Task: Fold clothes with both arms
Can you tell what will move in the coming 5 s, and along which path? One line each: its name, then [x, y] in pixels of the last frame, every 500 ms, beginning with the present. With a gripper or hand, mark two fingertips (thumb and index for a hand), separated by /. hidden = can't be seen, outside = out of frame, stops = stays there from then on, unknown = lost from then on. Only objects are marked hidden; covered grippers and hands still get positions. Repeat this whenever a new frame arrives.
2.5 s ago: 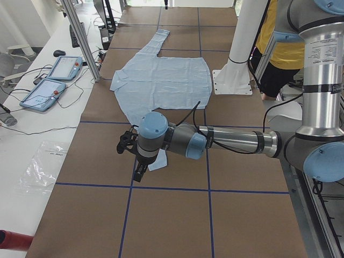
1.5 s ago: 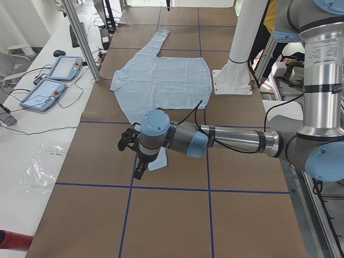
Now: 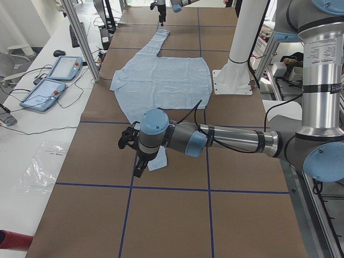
robot's right gripper: [162, 26]/[165, 22] [162, 27]/[165, 23] [163, 29]/[166, 25] [164, 32]/[167, 28] [165, 33]/[168, 29] [166, 33]/[168, 30] [166, 32]/[166, 32] [161, 31]/[161, 31] [153, 38]/[153, 38] [147, 52]/[147, 52] [143, 66]/[143, 66]

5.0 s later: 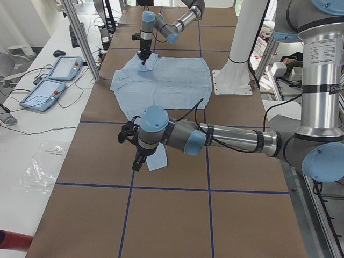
robot's left gripper: [138, 167]/[148, 150] [138, 165]/[148, 149] [139, 166]/[149, 149] [139, 165]/[149, 148] [142, 162]/[150, 145] [151, 159]/[156, 142] [158, 162]/[161, 146] [162, 164]/[163, 150] [164, 165]/[165, 153] [165, 167]/[165, 156] [165, 166]/[165, 158]
robot's right gripper: [143, 67]/[143, 67] [143, 73]/[143, 72] [143, 75]/[144, 75] [143, 76]/[146, 76] [143, 71]/[151, 69] [145, 54]/[154, 52] [148, 47]/[156, 45] stops

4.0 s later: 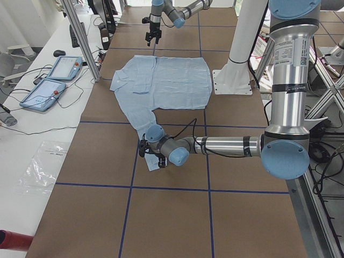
light blue shirt: [159, 91] [159, 91] [159, 91] [159, 91] [159, 89] [159, 87] [160, 85] stops
robot's left gripper: [164, 165]/[165, 153] [165, 167]/[165, 156] [165, 166]/[166, 158] [165, 161]/[165, 161] [158, 140]/[158, 140] [146, 103]/[146, 103] [151, 73]/[151, 73] [159, 56]/[159, 56] [161, 55]/[159, 51] [165, 53]/[161, 42] [173, 60]/[170, 47]
robot's right gripper: [149, 46]/[156, 44] [149, 47]/[156, 44] [149, 46]/[156, 44] [149, 46]/[156, 44] [149, 46]/[157, 43] [152, 40]/[158, 38] [155, 33]/[161, 30] [155, 31]/[161, 28] [155, 31]/[161, 28] [157, 33]/[162, 30] [169, 46]/[175, 43]

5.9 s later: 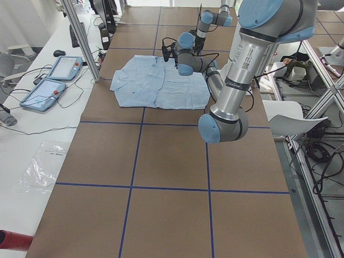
human hand on the left: outside outside outside outside outside outside outside outside [91, 14]/[88, 17] [74, 14]/[72, 18] [44, 15]/[43, 18]
robot's left gripper: [175, 65]/[173, 52] [176, 63]/[173, 50] [176, 64]/[173, 50] [176, 65]/[173, 51] [176, 65]/[174, 51] [181, 69]/[177, 56] [197, 84]/[192, 73] [206, 102]/[201, 93] [209, 107]/[205, 101] stops
robot's right gripper: [193, 59]/[198, 56] [198, 59]/[203, 56] [199, 59]/[203, 57] [199, 60]/[203, 57] [201, 59]/[202, 58] [201, 58]/[201, 58] [203, 57]/[203, 57] [203, 57]/[203, 57] [202, 57]/[202, 57] [202, 55]/[202, 55] [202, 54]/[202, 54]

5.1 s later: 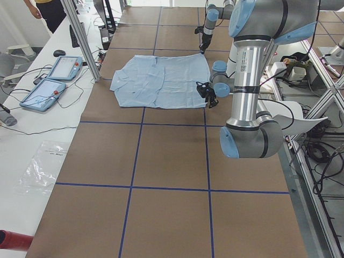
light blue shirt: [162, 82] [162, 82] [162, 82] [162, 82] [162, 81] [161, 80] [158, 79] [154, 80] [151, 80] [148, 81] [147, 81]
human hand on the left: [41, 15]/[40, 18] [52, 16]/[49, 19] [48, 22]/[45, 25] [43, 28]/[40, 31] [44, 28]/[42, 31] [47, 26]/[44, 30] outside outside outside outside outside
robot's left gripper: [210, 108]/[206, 102] [209, 108]/[206, 102] [208, 107]/[204, 102] [205, 106]/[203, 102] [204, 102]/[204, 102] [207, 91]/[207, 90] [204, 78]/[204, 78] [191, 74]/[191, 73] [173, 77]/[173, 77] [156, 82]/[156, 82] [146, 88]/[146, 88]
robot's right gripper: [202, 54]/[202, 54] [202, 54]/[202, 54] [202, 54]/[202, 54] [202, 54]/[202, 54] [202, 54]/[202, 54] [203, 51]/[203, 51] [198, 45]/[198, 45] [188, 42]/[188, 42] [173, 37]/[173, 37] [162, 40]/[162, 40] [151, 45]/[151, 45]

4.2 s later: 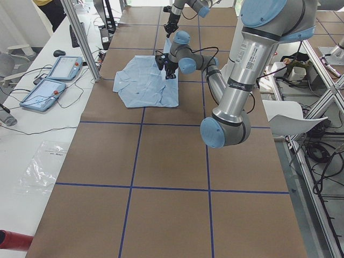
robot's left gripper: [167, 79]/[167, 79] [150, 85]/[150, 85] [143, 92]/[143, 92] [139, 101]/[139, 101] [135, 99]/[135, 99] [130, 100]/[130, 99] [128, 101]/[128, 101] [126, 102]/[125, 98] [123, 103]/[122, 96] stops
robot's right gripper: [168, 38]/[168, 38] [156, 42]/[156, 42] [147, 46]/[147, 46] [140, 49]/[140, 49] [137, 50]/[137, 50] [137, 51]/[137, 51] [137, 51]/[137, 51] [134, 51]/[141, 50] [151, 52]/[159, 50] [160, 54]/[169, 53] [162, 56]/[168, 55]

